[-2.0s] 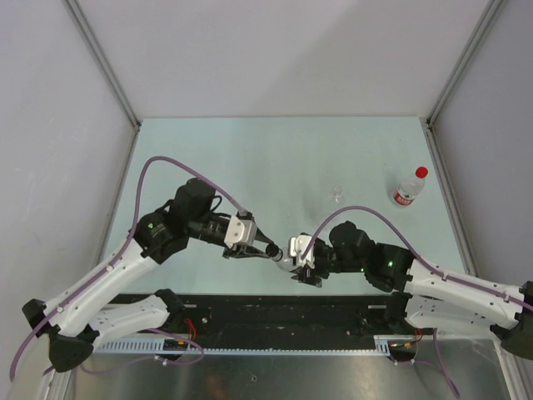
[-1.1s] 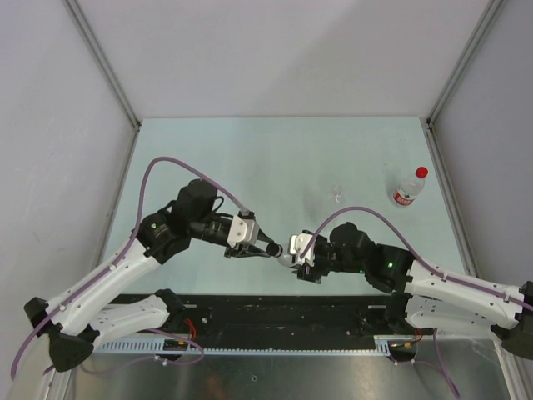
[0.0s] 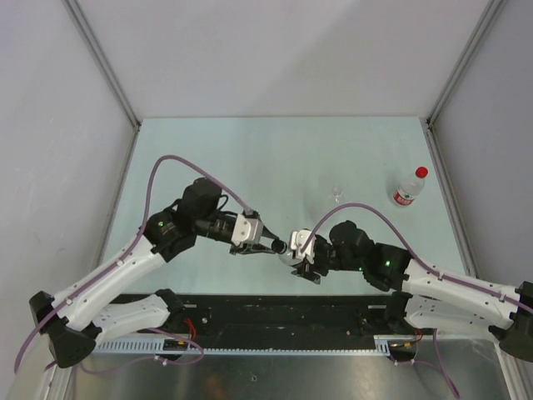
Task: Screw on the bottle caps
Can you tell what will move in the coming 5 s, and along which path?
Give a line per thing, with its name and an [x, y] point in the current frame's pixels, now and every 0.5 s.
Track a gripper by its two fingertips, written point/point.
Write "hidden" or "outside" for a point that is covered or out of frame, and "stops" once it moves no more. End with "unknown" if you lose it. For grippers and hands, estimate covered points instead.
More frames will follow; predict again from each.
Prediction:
small clear bottle: [293, 258] [292, 262] [287, 263] [286, 244] [290, 217] [290, 207] [286, 207] [285, 208] [285, 208] [286, 208] [287, 216]
black bottle cap: [278, 247] [276, 253] [272, 258] [274, 236] [283, 202] [286, 188] [282, 190] hidden hidden hidden hidden
robot's left gripper: [279, 242]/[277, 251] [278, 251]/[274, 259] [279, 237]/[266, 269] [272, 219]/[267, 254] [258, 191]/[268, 223] [259, 163]/[278, 188] [268, 166]/[285, 183] [273, 169]/[287, 184] [277, 175]/[289, 188] [282, 181]/[289, 189] [286, 192]/[290, 199]
robot's right gripper: [291, 271]/[294, 249] [293, 278]/[292, 256] [280, 276]/[276, 253] [278, 265]/[277, 241] [280, 224]/[292, 204] [278, 217]/[292, 200] [275, 219]/[288, 202] [274, 218]/[287, 202] [274, 218]/[287, 201] [274, 217]/[288, 201] [275, 225]/[287, 207]

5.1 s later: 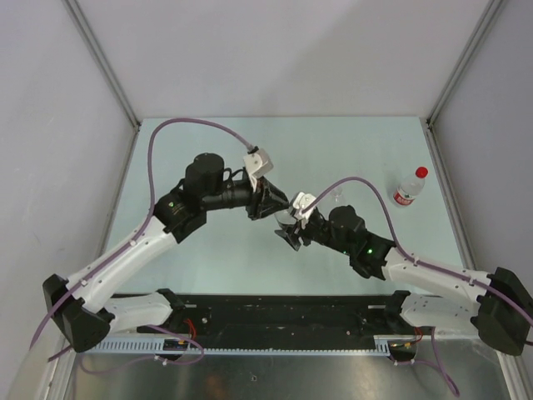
small clear bottle: [287, 217] [288, 239] [288, 254] [287, 251] [284, 223] [269, 214] [262, 220] [262, 222] [266, 227] stops
robot's left gripper: [286, 197]/[289, 205] [284, 232]/[282, 242] [284, 239]/[278, 256] [281, 227]/[272, 263] [255, 169]/[273, 195] [207, 134]/[236, 127] [200, 187]/[223, 177] [204, 205]/[226, 194] [203, 224]/[226, 212] [200, 236]/[224, 224] [200, 255]/[224, 242]
robot's right gripper: [276, 230]/[286, 211] [279, 263]/[279, 240] [281, 272]/[278, 248] [277, 268]/[273, 244] [278, 230]/[287, 209] [262, 224]/[274, 209] [254, 231]/[266, 217] [252, 231]/[263, 217] [252, 236]/[266, 220] [253, 238]/[272, 219] [260, 247]/[279, 227]

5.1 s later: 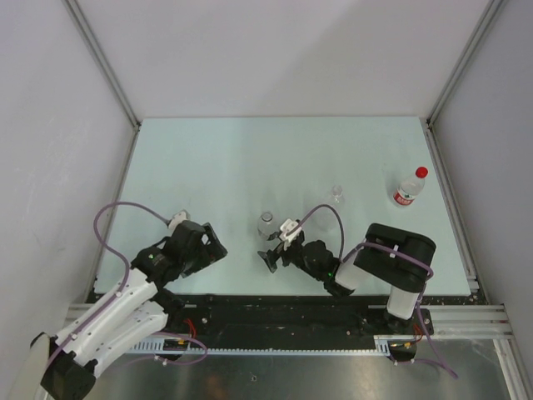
robot's left gripper: [200, 264]/[225, 251] [201, 300]/[223, 292] [197, 300]/[213, 294] [205, 299]/[216, 297] [219, 284]/[228, 282] [230, 256]/[237, 256] [256, 250]/[260, 254] [272, 268]/[271, 279] [275, 264]/[274, 274] stops
robot's right gripper: [258, 250]/[277, 230] [264, 255]/[284, 236] [265, 255]/[284, 236] [265, 255]/[284, 236] [265, 255]/[285, 236] [269, 263]/[288, 241] [280, 254]/[296, 233] [285, 260]/[289, 245] [276, 264]/[277, 251] [273, 270]/[275, 259] [271, 269]/[272, 259]

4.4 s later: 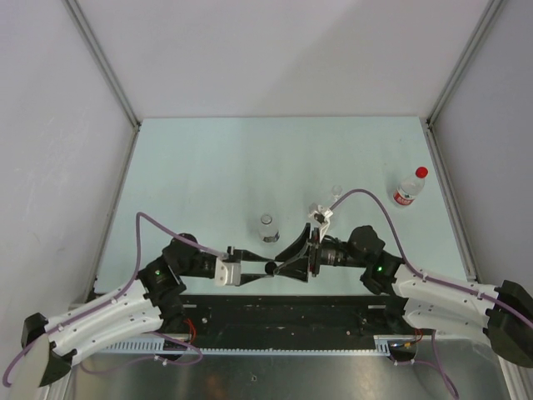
robot's left gripper: [275, 263]/[274, 274] [275, 263]/[275, 274] [261, 215]/[267, 219] [252, 212]/[253, 207] [256, 216]/[258, 210] [254, 214]/[256, 208] [256, 215]/[258, 209] [255, 214]/[257, 208] [253, 221]/[262, 201] [232, 157]/[261, 168] [252, 171]/[260, 202]
robot's right gripper: [273, 269]/[275, 258] [271, 269]/[272, 260] [287, 247]/[294, 231] [272, 233]/[284, 217] [260, 222]/[273, 206] [254, 224]/[268, 210] [247, 218]/[261, 208] [250, 213]/[259, 208] [252, 211]/[261, 206] [284, 196]/[293, 192] [282, 206]/[290, 200]

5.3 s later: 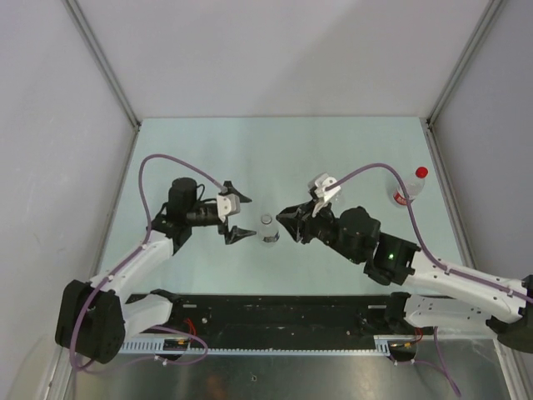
small clear bottle: [268, 229] [268, 229] [268, 229] [268, 229] [267, 230] [265, 231] [263, 235] [268, 236] [274, 238] [263, 224] [245, 208]
robot's left gripper: [252, 202]/[256, 231] [253, 210]/[260, 236] [264, 216]/[273, 239] [267, 222]/[278, 240] [270, 230]/[281, 242] [270, 216]/[277, 232] [275, 232]/[274, 251] [279, 237]/[279, 257] [279, 233]/[280, 252] [281, 237]/[279, 257] [239, 200]/[250, 214]
robot's right gripper: [279, 215]/[286, 209] [279, 212]/[287, 206] [281, 210]/[288, 204] [280, 206]/[287, 200] [280, 205]/[287, 199] [289, 204]/[296, 199] [288, 220]/[293, 214] [277, 226]/[282, 221] [282, 224]/[289, 219] [278, 223]/[283, 217] [274, 248]/[281, 244]

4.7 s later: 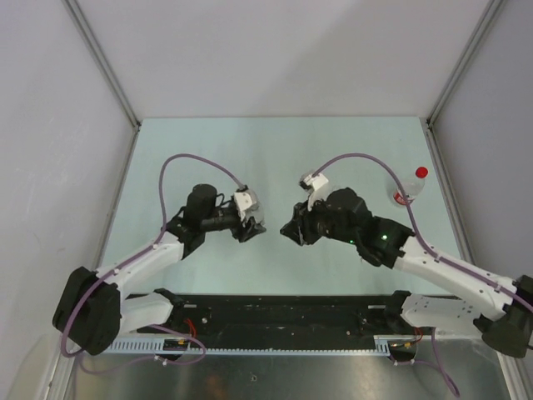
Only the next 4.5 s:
small clear bottle: [254, 213] [236, 204] [237, 210] [241, 221] [246, 233] [246, 235] [244, 236] [244, 227] [245, 208] [228, 126]
robot's left gripper: [259, 213]/[266, 229] [235, 197]/[247, 211] [239, 205]/[249, 219] [248, 216]/[253, 234] [255, 226]/[258, 245] [255, 229]/[258, 247] [251, 230]/[255, 248] [252, 230]/[255, 248] [250, 224]/[254, 242] [227, 103]/[243, 119]
robot's right gripper: [282, 230]/[288, 225] [274, 262]/[280, 258] [267, 259]/[284, 249] [269, 219]/[292, 206] [249, 219]/[270, 205] [247, 221]/[268, 208] [246, 221]/[264, 213] [268, 224]/[288, 216] [268, 222]/[288, 210] [282, 215]/[303, 200]

